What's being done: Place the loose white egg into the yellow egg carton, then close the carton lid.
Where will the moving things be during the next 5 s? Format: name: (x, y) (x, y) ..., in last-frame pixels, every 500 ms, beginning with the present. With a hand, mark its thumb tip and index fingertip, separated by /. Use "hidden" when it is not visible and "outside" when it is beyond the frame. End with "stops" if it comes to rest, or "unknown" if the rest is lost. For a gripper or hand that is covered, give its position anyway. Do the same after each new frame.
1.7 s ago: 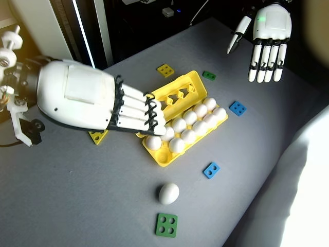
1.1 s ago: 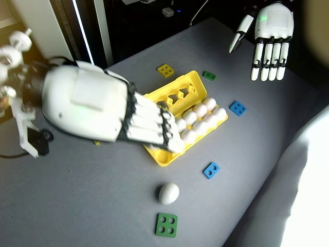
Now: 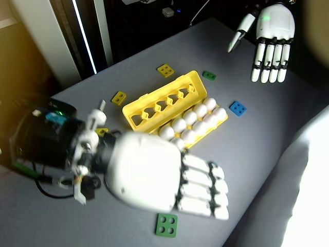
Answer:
white egg: hidden hidden hidden hidden (169, 193) (169, 193) (169, 193) (169, 193) (169, 193) (167, 192) (167, 187)
left robot hand: (172, 157)/(220, 173) (164, 174)/(216, 191) (160, 182)/(207, 199) (160, 185)/(197, 201) (160, 186)/(193, 201) (162, 186)/(198, 200) (161, 186)/(196, 200) (159, 189)/(192, 204) (160, 189)/(193, 205) (160, 188)/(185, 203) (160, 183)/(178, 195)
right robot hand: (228, 51)/(254, 81) (223, 40)/(242, 74) (220, 35)/(235, 70) (219, 33)/(232, 68) (218, 32)/(229, 66) (215, 30)/(224, 65) (209, 29)/(216, 66) (208, 27)/(214, 64) stops

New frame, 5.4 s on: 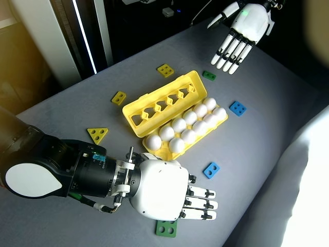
white egg: (171, 170) hidden hidden hidden hidden hidden hidden hidden (167, 154) hidden (167, 154)
left robot hand: (162, 167)/(183, 177) (159, 153)/(180, 162) (156, 151)/(178, 159) (156, 150)/(177, 158) (156, 150)/(177, 157) (156, 150)/(177, 157) (157, 147)/(186, 158) (159, 143)/(200, 162) (161, 139)/(214, 167) (142, 131)/(204, 158) (112, 123)/(177, 150)
right robot hand: (207, 28)/(212, 64) (207, 27)/(212, 64) (206, 27)/(211, 63) (206, 27)/(211, 63) (206, 27)/(211, 63) (206, 27)/(211, 63) (206, 27)/(210, 63) (200, 31)/(204, 66) (193, 36)/(197, 70) (188, 41)/(194, 72) (186, 43)/(194, 72)

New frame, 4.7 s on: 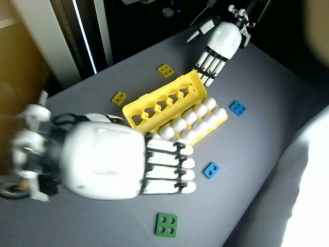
yellow egg carton lid: (164, 103) (164, 103) (165, 103) (165, 103) (168, 103) (180, 115) (187, 123) stops
left robot hand: (129, 127)/(193, 150) (102, 121)/(166, 150) (100, 122)/(164, 152) (98, 122)/(162, 154) (98, 122)/(161, 155) (97, 123)/(161, 155) (97, 123)/(161, 155) (96, 120)/(158, 149) (96, 115)/(154, 139) (95, 110)/(149, 129) (110, 93)/(149, 95)
right robot hand: (187, 42)/(194, 72) (185, 44)/(194, 73) (185, 46)/(194, 74) (185, 47)/(195, 74) (189, 49)/(202, 74) (197, 53)/(211, 83) (205, 59)/(220, 92) (208, 62)/(223, 94) (208, 61)/(222, 94) (207, 61)/(222, 94) (207, 41)/(217, 75)

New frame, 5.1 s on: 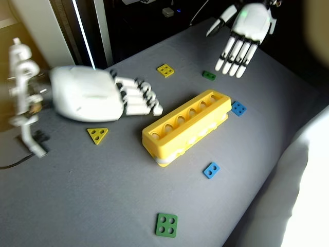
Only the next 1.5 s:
left robot hand: (113, 89)/(150, 87) (121, 67)/(158, 61) (126, 53)/(164, 42) (126, 51)/(164, 38)

